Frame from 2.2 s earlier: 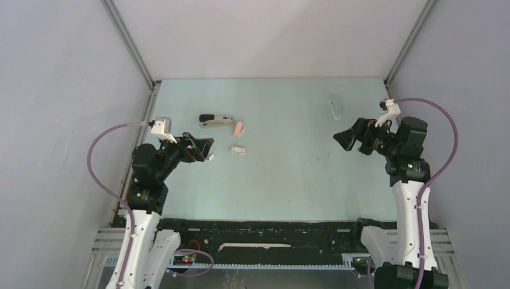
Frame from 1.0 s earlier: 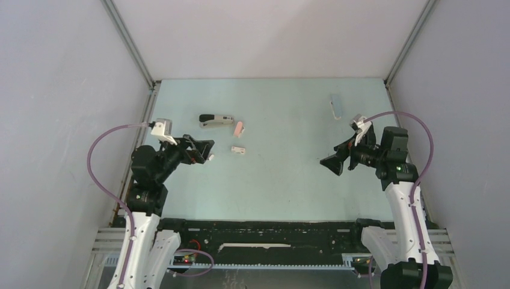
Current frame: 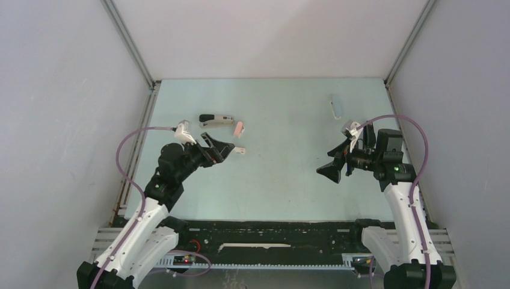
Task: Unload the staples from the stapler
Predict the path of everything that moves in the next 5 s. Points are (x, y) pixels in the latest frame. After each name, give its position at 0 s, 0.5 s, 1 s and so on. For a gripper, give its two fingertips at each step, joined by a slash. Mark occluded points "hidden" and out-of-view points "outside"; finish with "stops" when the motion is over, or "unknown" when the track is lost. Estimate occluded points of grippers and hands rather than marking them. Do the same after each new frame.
robot's left gripper: (218, 149)/(233, 145) (214, 145)/(230, 141) (215, 149)/(231, 144) (216, 150)/(232, 145) (216, 150)/(232, 145) (217, 150)/(233, 145) (222, 151)/(238, 147) stops

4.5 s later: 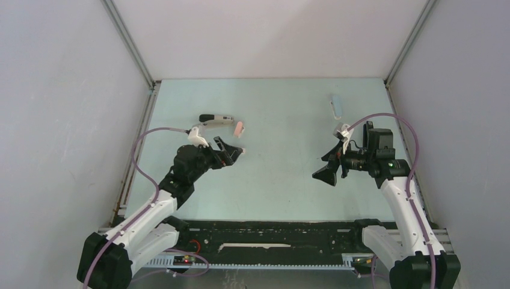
small pink stapler: (239, 129) (239, 129) (239, 129) (239, 129) (239, 129) (239, 129) (239, 129) (240, 131) (251, 139) (264, 155) (275, 174)
robot's left gripper: (225, 152)/(241, 149) (225, 152)/(240, 149) (224, 156)/(238, 152) (221, 153)/(238, 148) (226, 120)/(243, 116) (232, 120)/(245, 120) (234, 130)/(244, 130) (238, 129)/(241, 129) (248, 136)/(252, 137) (266, 155)/(269, 157) (276, 168)/(279, 171)

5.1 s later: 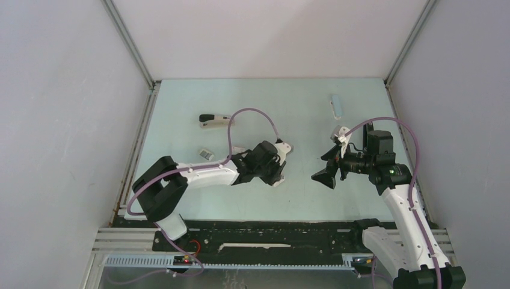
robot's left gripper: (276, 175)/(279, 178) (276, 178)/(280, 182) (268, 179)/(279, 189) (263, 179)/(276, 191) (252, 177)/(267, 189) (237, 175)/(255, 184) (229, 177)/(247, 185) (229, 177)/(247, 184) (229, 177)/(246, 184) (229, 177)/(246, 184) (233, 178)/(249, 187)
robot's right gripper: (312, 176)/(320, 158) (311, 176)/(320, 158) (311, 177)/(320, 159) (312, 177)/(320, 159) (308, 185)/(312, 164) (300, 185)/(291, 161) (287, 184)/(275, 170) (282, 184)/(273, 174) (281, 181)/(276, 175) (282, 181)/(278, 177) (284, 180)/(281, 175)

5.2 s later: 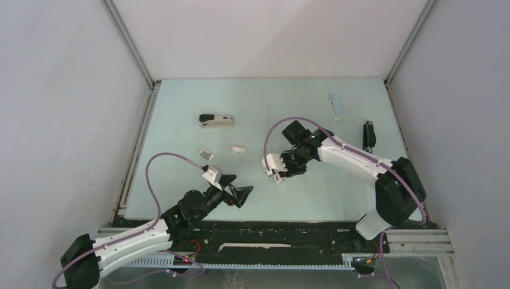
small pink stapler: (281, 176) (290, 170) (291, 173) (291, 174) (291, 175) (290, 175) (289, 173) (288, 173) (288, 175) stops
robot's left gripper: (236, 176)/(252, 186) (246, 178)/(261, 192) (256, 173)/(269, 188) (261, 173)/(272, 188) (268, 174)/(277, 192) (281, 170)/(287, 187) (288, 175)/(290, 180) (281, 176)/(283, 181) (279, 178)/(281, 182) (278, 177)/(281, 181) (279, 181)/(282, 185)
robot's right gripper: (289, 175)/(287, 171) (296, 171)/(296, 166) (298, 173)/(297, 168) (298, 175)/(297, 170) stops

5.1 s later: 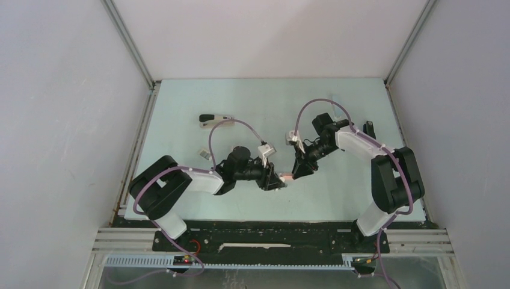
small pink stapler: (286, 178) (284, 179) (281, 180) (286, 171) (291, 161) (311, 141) (321, 129) (313, 127) (306, 126) stops
robot's left gripper: (281, 179)/(284, 184) (280, 171)/(288, 181) (269, 165)/(280, 177) (260, 162)/(273, 174) (243, 153)/(259, 162) (225, 140)/(243, 150) (215, 152)/(234, 162) (211, 153)/(230, 163) (210, 153)/(230, 162) (209, 152)/(229, 161) (218, 152)/(237, 164)
robot's right gripper: (293, 177)/(292, 173) (291, 177)/(290, 174) (291, 176)/(290, 173) (294, 172)/(293, 168) (300, 162)/(300, 159) (322, 136)/(325, 134) (332, 130)/(334, 127) (316, 123)/(318, 120) (309, 124)/(311, 121) (308, 129)/(313, 123) (322, 120)/(335, 110)

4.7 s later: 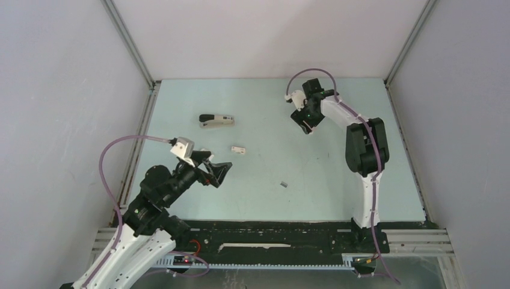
robot's right gripper: (307, 132)/(317, 122) (332, 122)/(346, 112) (345, 130)/(358, 123) (347, 131)/(360, 126) (349, 132)/(363, 127) (350, 133)/(364, 128) (350, 135)/(364, 130) (342, 122)/(356, 117) (330, 102)/(345, 99) (332, 106)/(343, 103) (333, 106)/(338, 105)

